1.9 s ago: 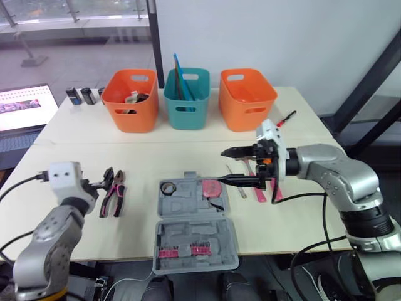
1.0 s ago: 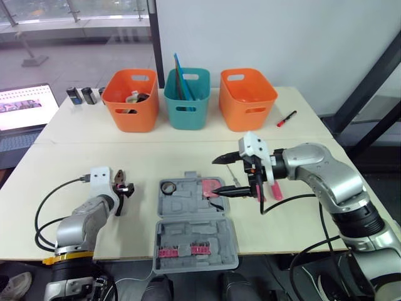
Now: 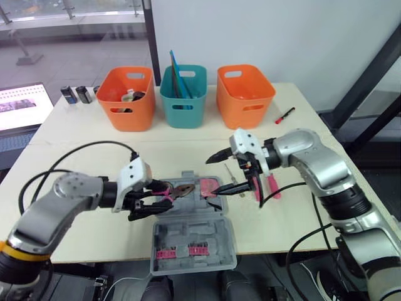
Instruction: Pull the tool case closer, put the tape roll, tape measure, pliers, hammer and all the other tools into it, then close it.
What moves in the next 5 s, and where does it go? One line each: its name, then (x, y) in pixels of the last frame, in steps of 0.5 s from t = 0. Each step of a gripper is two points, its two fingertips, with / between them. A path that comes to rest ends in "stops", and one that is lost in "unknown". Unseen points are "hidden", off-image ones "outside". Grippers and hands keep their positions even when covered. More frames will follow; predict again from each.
pink and black pliers: (167, 195) (178, 193) (177, 189) (188, 182) (187, 198) (181, 201) (180, 203) stops
left gripper: (170, 186)/(174, 204) (182, 185)/(184, 204) (179, 172)/(184, 199) (135, 179)/(143, 205) (116, 204)/(127, 230) (116, 201)/(128, 227) (119, 195)/(133, 220) (125, 195)/(138, 220) (128, 199)/(138, 226) (127, 206)/(134, 224) (134, 219)/(137, 226)
right gripper: (206, 162)/(210, 193) (190, 178)/(192, 200) (189, 180)/(189, 195) (201, 174)/(200, 185) (195, 188)/(195, 199) (188, 192)/(188, 202) (185, 189)/(186, 201) (183, 194)/(184, 202) (178, 206)/(179, 209) (203, 195)/(204, 198) (225, 197)/(225, 199)

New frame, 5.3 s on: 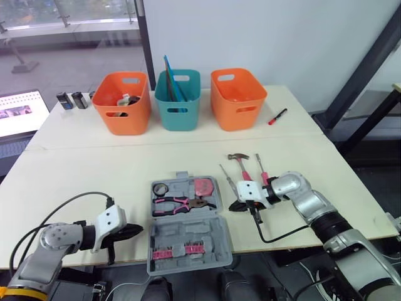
pink and black pliers: (180, 204) (183, 203) (185, 199) (183, 187) (184, 184) (182, 184) (181, 184) (181, 184) (181, 184) (183, 184) (187, 184)
grey tool case: (189, 223) (191, 221) (192, 216) (189, 203) (189, 199) (188, 199) (187, 199) (186, 199) (187, 199) (189, 199) (192, 199)
left gripper: (143, 228)/(143, 230) (154, 219)/(154, 221) (161, 211)/(161, 213) (160, 198)/(160, 199) (158, 193)/(158, 195) (145, 195)/(145, 196) (132, 196)/(132, 198) (99, 204)/(106, 208) (52, 215)/(73, 223) (75, 201)/(96, 218) (146, 171)/(157, 198)
right gripper: (229, 208)/(229, 209) (224, 209)/(224, 211) (219, 207)/(220, 209) (216, 197)/(216, 199) (217, 194)/(217, 195) (222, 191)/(222, 193) (228, 189)/(228, 191) (254, 187)/(250, 192) (294, 185)/(284, 197) (294, 175)/(279, 189) (267, 161)/(248, 175)

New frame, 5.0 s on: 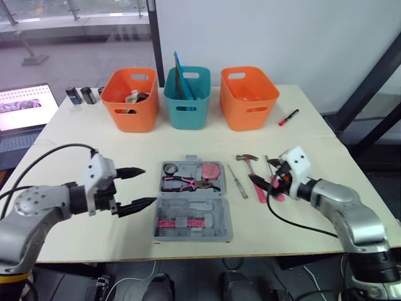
clear tester screwdriver: (238, 182) (239, 182) (239, 184) (245, 194) (248, 206) (243, 209) (238, 210) (235, 209) (236, 211) (240, 213) (242, 210)
left gripper: (146, 171)/(157, 198) (152, 174)/(165, 202) (148, 183)/(162, 210) (147, 184)/(160, 210) (155, 184)/(167, 211) (157, 188)/(168, 214) (153, 192)/(165, 219) (147, 196)/(160, 225) (143, 198)/(159, 228) (143, 196)/(158, 226) (145, 194)/(159, 223)
right gripper: (267, 161)/(248, 175) (245, 161)/(230, 172) (244, 178)/(230, 182) (244, 189)/(238, 191) (246, 202)/(241, 204) (244, 203)/(238, 204) (244, 197)/(237, 195) (243, 199)/(235, 191) (240, 207)/(231, 202) (244, 208)/(237, 205) (244, 206)/(237, 205)

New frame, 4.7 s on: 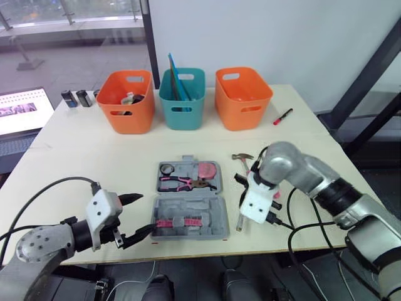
clear tester screwdriver: (242, 213) (242, 207) (242, 201) (242, 196) (241, 196) (241, 196) (232, 168) (201, 179) hidden hidden hidden
left gripper: (143, 196)/(157, 225) (146, 193)/(160, 222) (148, 191)/(162, 219) (151, 189)/(164, 217) (153, 187)/(166, 216) (151, 186)/(164, 215) (144, 187)/(156, 216) (129, 198)/(144, 223) (119, 210)/(136, 233) (116, 216)/(134, 239) (119, 214)/(137, 238)
right gripper: (245, 209)/(239, 207) (243, 204)/(236, 203) (240, 199)/(233, 200) (240, 193)/(230, 197) (246, 186)/(230, 197) (242, 195)/(236, 199) (237, 168)/(231, 171) (207, 177)/(204, 182) (187, 189)/(187, 195) (181, 196)/(181, 202) (179, 199)/(179, 204)

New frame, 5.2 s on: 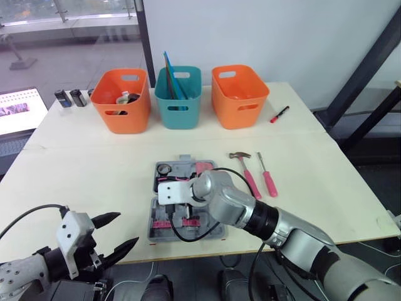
left gripper: (121, 213)/(139, 237) (121, 213)/(139, 237) (119, 215)/(137, 238) (118, 215)/(135, 238) (117, 215)/(134, 238) (110, 214)/(128, 236) (95, 208)/(115, 227) (59, 225)/(83, 241) (47, 230)/(70, 247) (111, 200)/(124, 226) (135, 186)/(147, 215)
right gripper: (179, 199)/(179, 204) (177, 198)/(177, 205) (174, 196)/(174, 202) (174, 194)/(174, 197) (178, 198)/(178, 201) (183, 195)/(182, 199) (199, 172)/(197, 182) (254, 182)/(244, 192) (293, 182)/(276, 192) (268, 155)/(250, 166) (252, 156)/(233, 163)

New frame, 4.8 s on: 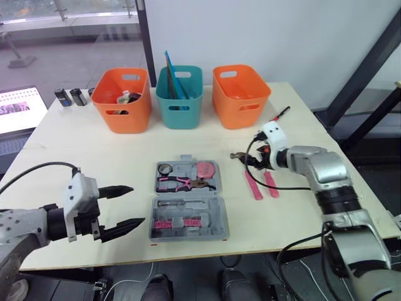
pink-handled hammer: (249, 175) (247, 175) (246, 179) (247, 194) (247, 203) (245, 202) (242, 201) (235, 200) (233, 191) (238, 177) (242, 168)
left gripper: (134, 189)/(145, 218) (135, 184)/(149, 213) (133, 187)/(148, 214) (137, 189)/(151, 217) (139, 191)/(152, 219) (140, 192)/(153, 220) (139, 194)/(153, 222) (136, 194)/(151, 222) (137, 190)/(154, 219) (140, 186)/(156, 214) (141, 184)/(157, 212)
right gripper: (257, 149)/(239, 158) (245, 164)/(230, 168) (242, 167)/(236, 168) (242, 179)/(236, 180) (245, 168)/(234, 173) (248, 159)/(231, 161) (242, 188)/(227, 182) (237, 189)/(229, 188) (236, 181)/(230, 181) (244, 177)/(239, 178) (251, 175)/(245, 178)

